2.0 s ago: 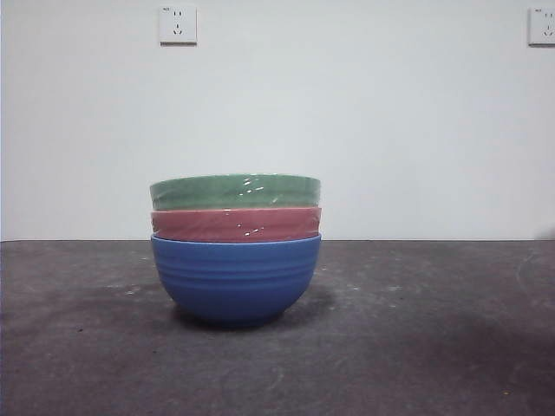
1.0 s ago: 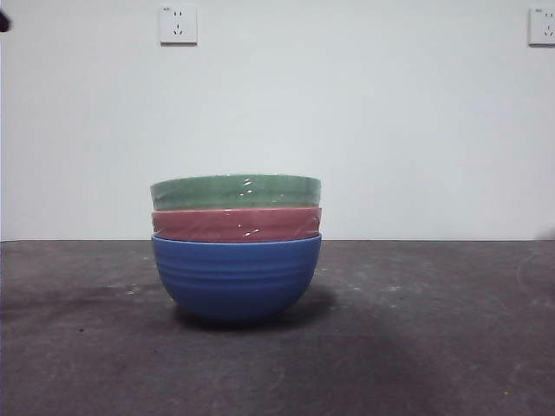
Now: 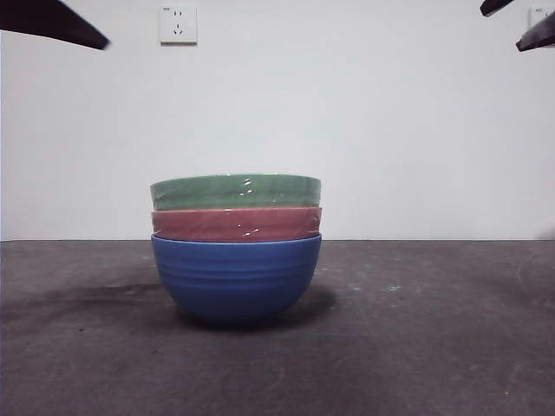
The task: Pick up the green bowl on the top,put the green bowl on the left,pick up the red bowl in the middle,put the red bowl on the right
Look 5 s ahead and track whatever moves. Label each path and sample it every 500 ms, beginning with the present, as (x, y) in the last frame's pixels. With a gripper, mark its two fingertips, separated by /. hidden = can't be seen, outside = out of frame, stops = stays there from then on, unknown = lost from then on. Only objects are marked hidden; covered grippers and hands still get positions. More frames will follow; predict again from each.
green bowl: (235, 222) (235, 222) (235, 222) (228, 219) (180, 86) (69, 170) (51, 277) (54, 298) stops
left gripper: (108, 42)/(104, 48) (244, 63)/(215, 94) (268, 188)/(236, 191) (259, 194)/(248, 191) (214, 50)/(206, 46) (100, 142)/(92, 139) (89, 255)/(81, 248) (73, 238)/(37, 235) (56, 9)/(8, 24) outside outside
right gripper: (483, 12)/(519, 48) (481, 11)/(516, 48) (486, 19)/(521, 55) (486, 19)/(521, 55) (486, 19)/(521, 55) (486, 19)/(521, 55) (486, 19)/(521, 55) (453, 14)/(487, 50) (298, 36)/(327, 67) (177, 162)/(210, 171) (180, 211)/(196, 211)

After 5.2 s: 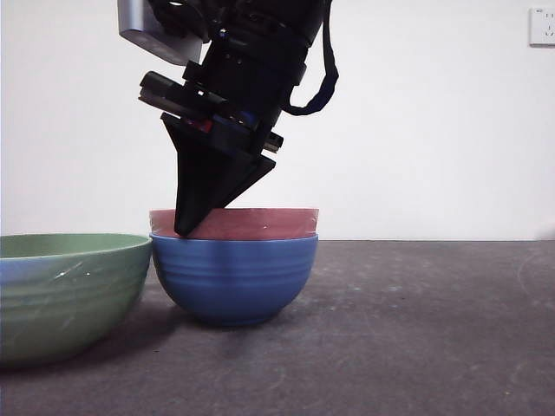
red bowl: (234, 253) (263, 174) (420, 179) (464, 259) (456, 277) stops
right gripper: (181, 233)/(190, 229) (212, 151)/(220, 148) (362, 157)/(370, 153) (388, 238)/(410, 233) outside outside outside outside outside outside outside

